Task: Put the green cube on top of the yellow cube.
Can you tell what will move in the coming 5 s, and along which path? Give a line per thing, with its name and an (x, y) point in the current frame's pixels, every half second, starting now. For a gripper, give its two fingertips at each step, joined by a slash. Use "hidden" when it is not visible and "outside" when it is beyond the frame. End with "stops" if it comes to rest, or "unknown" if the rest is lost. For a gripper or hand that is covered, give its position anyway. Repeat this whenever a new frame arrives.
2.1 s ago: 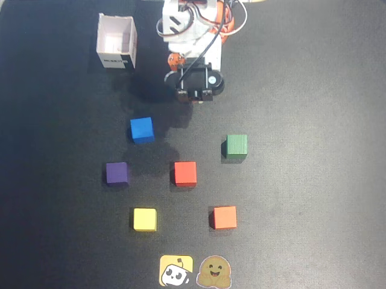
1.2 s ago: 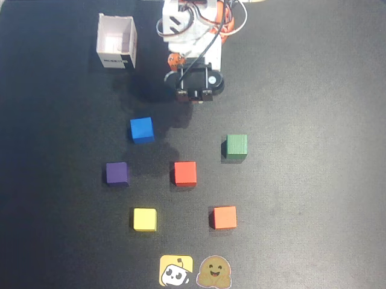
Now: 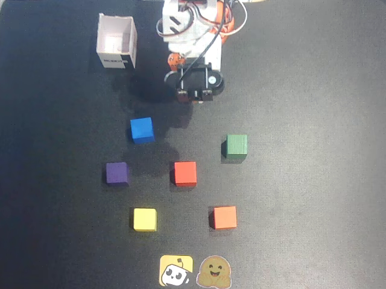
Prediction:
gripper: (197, 99)/(197, 99) (197, 99)/(197, 99) (197, 99)/(197, 99) (197, 103)/(188, 103) (200, 108)/(186, 106) (219, 125)/(204, 125) (243, 138)/(227, 139) (248, 148)/(232, 149) (249, 149)/(229, 150) (245, 144)/(224, 144) (244, 143)/(232, 143)

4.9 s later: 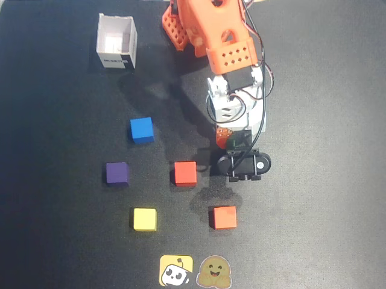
green cube: (236, 146) (224, 140) (178, 126) (140, 120) (121, 134) (112, 152) (113, 160) (115, 162) (122, 169) (142, 197) (145, 207)
gripper: (244, 143)/(231, 143) (238, 139)/(226, 138) (189, 126)/(177, 122) (152, 118)/(142, 110) (133, 134)/(121, 129) (122, 153)/(109, 148) (124, 159)/(111, 156) (124, 159)/(111, 155) (131, 165)/(118, 161) (154, 193)/(141, 190) (157, 203)/(145, 199)

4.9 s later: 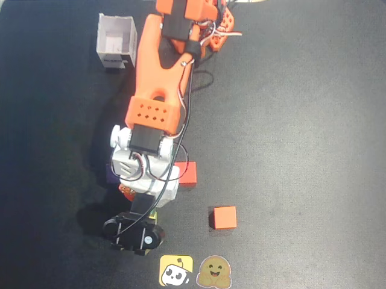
green cube: (145, 207) (144, 211) (143, 215) stops
gripper: (158, 203)/(145, 199) (157, 208)/(144, 204) (155, 215)/(143, 211) (155, 216)/(141, 212) (156, 217)/(137, 210) (155, 217)/(135, 210) (160, 183)/(158, 182) (173, 136)/(172, 136) (181, 123)/(180, 123) (186, 110)/(185, 110) (189, 106)/(188, 106)

